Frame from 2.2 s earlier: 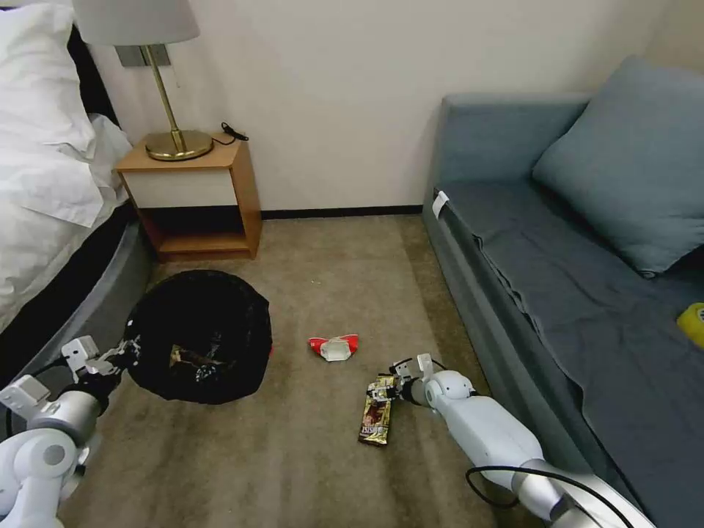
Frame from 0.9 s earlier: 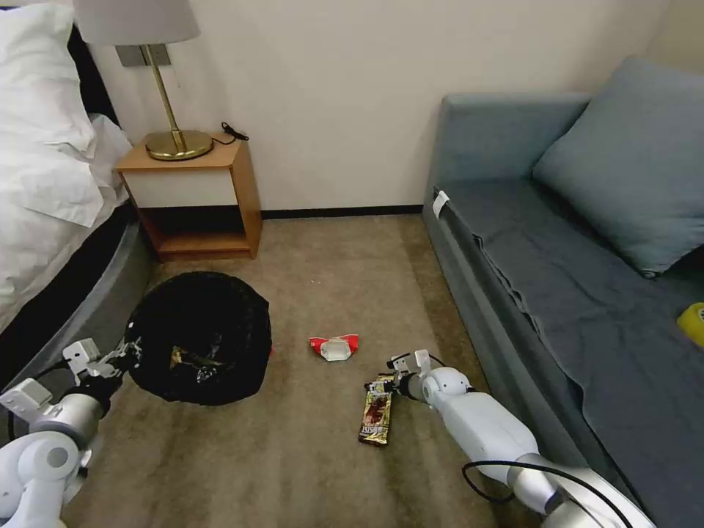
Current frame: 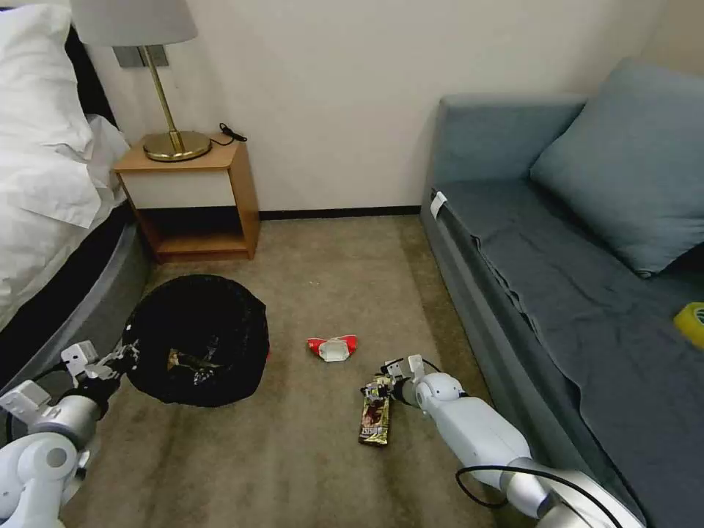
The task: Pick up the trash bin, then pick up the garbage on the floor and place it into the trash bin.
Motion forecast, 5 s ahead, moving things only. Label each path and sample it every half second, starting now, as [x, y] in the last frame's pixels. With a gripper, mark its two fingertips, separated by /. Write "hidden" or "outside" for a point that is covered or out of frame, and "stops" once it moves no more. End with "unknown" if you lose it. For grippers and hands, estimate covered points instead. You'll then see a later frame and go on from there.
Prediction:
trash bin with black liner: [196, 341] [196, 341] [201, 339] [207, 339] [221, 343] [235, 348] [239, 347] [239, 347] [228, 345] [210, 343] [199, 339]
gold and brown snack wrapper: [376, 410] [376, 409] [373, 386] [362, 354] [321, 290] [280, 225] [231, 264] [233, 313] [242, 333] [234, 338] [224, 334]
robot's left gripper: [141, 337]/[142, 336] [140, 338]/[142, 337] [140, 338]/[141, 337] [154, 333]/[156, 332] [173, 341]/[174, 340] [184, 342]/[186, 340] [185, 335]/[187, 334] [188, 339]/[190, 338] [186, 338]/[187, 336] [156, 333]/[158, 332] [141, 333]/[143, 332]
robot's right gripper: [387, 388]/[363, 394] [380, 391]/[371, 394] [373, 390]/[372, 390] [370, 329]/[370, 329] [359, 241]/[359, 241] [287, 180]/[287, 180] [215, 230]/[215, 230] [224, 281]/[220, 284] [240, 276]/[212, 295] [317, 231]/[272, 256] [382, 261]/[337, 279]

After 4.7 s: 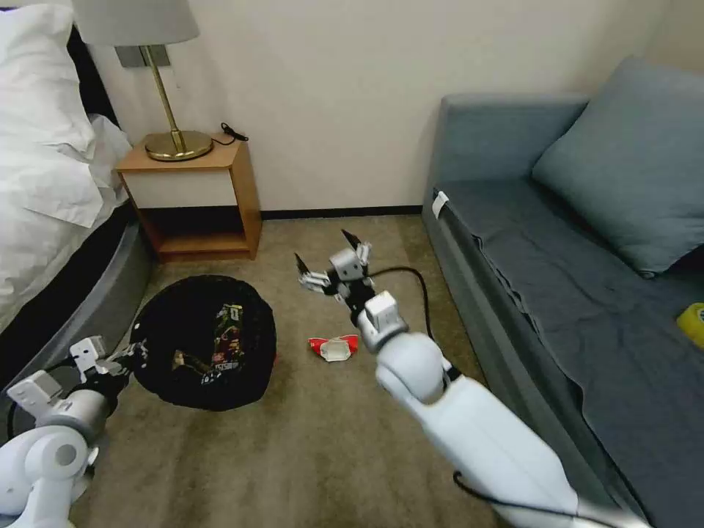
trash bin with black liner: [204, 342] [196, 337] [190, 333] [187, 333] [185, 334] [184, 335] [190, 336] [190, 336] [186, 337] [183, 340] [181, 341]
gold and brown snack wrapper: [228, 338] [221, 332] [216, 329] [212, 328] [210, 329] [209, 330] [216, 331] [216, 330] [213, 332] [210, 335] [208, 335]
crushed red and white paper cup: [333, 348] [333, 348] [333, 348] [334, 356] [334, 383] [334, 389] stops
robot's left gripper: [145, 338]/[147, 336] [138, 331]/[140, 330] [131, 329]/[133, 328] [127, 329]/[129, 328] [125, 330]/[127, 329] [123, 332]/[125, 331] [128, 331]/[130, 330] [133, 327]/[135, 326] [128, 333]/[130, 332] [122, 336]/[124, 335] [117, 339]/[119, 338]
robot's right gripper: [350, 238]/[305, 261] [399, 265]/[352, 281] [412, 276]/[365, 291] [408, 277]/[362, 292] [399, 280]/[354, 296] [383, 282]/[340, 300] [361, 290]/[332, 316] [333, 312]/[316, 341] [353, 348]/[342, 377] [352, 364]/[341, 393] [348, 377]/[337, 407]

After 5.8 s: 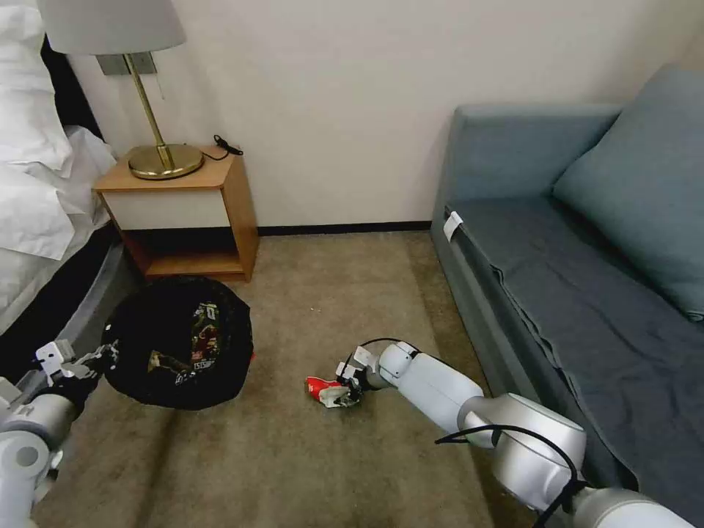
trash bin with black liner: [178, 342] [184, 343] [196, 346] [211, 349] [217, 347] [220, 348] [219, 351] [220, 352] [223, 370] [226, 388] [229, 391]
gold and brown snack wrapper: [205, 337] [211, 337] [222, 341] [234, 344] [241, 342] [244, 343] [243, 345] [244, 348] [247, 363] [250, 379] [252, 381]
crushed red and white paper cup: [332, 392] [332, 339] [317, 268] [255, 205] [195, 265] [170, 321] [185, 353] [215, 364] [223, 384] [231, 404] [233, 407]
robot's left gripper: [120, 338]/[122, 337] [123, 335]/[125, 334] [140, 340]/[142, 339] [158, 341]/[160, 340] [166, 337]/[168, 336] [168, 340]/[170, 339] [168, 342]/[170, 341] [168, 345]/[169, 344] [172, 362]/[173, 361] [173, 380]/[175, 379] [177, 384]/[179, 383]
robot's right gripper: [346, 385]/[338, 403] [341, 371]/[340, 372] [331, 269]/[331, 269] [268, 211]/[268, 211] [171, 275]/[171, 276] [181, 338]/[181, 338] [202, 341]/[188, 357] [224, 320]/[191, 356] [257, 279]/[215, 312] [286, 275]/[243, 305] [338, 278]/[294, 303]

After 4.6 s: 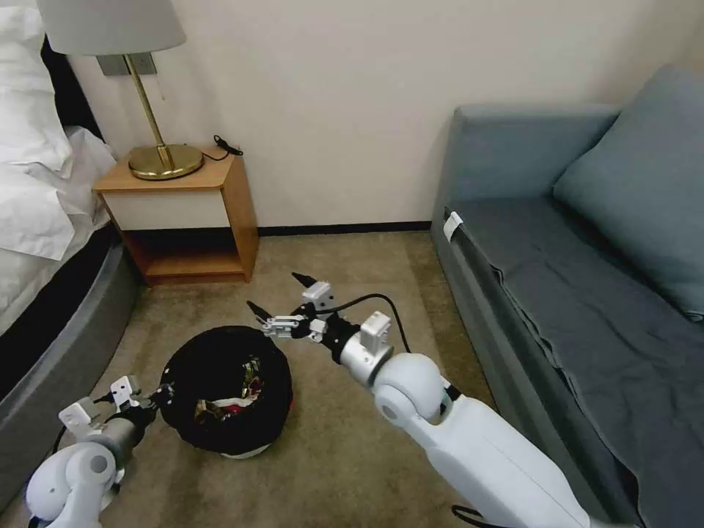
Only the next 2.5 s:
robot's left gripper: [175, 382]/[177, 381] [178, 385]/[180, 384] [175, 379]/[188, 373] [152, 364]/[190, 356] [133, 351]/[190, 355] [158, 347]/[205, 342]
robot's right gripper: [296, 277]/[253, 306] [353, 276]/[308, 300] [419, 307]/[369, 327] [428, 316]/[376, 335] [457, 330]/[400, 344] [506, 335]/[446, 343]

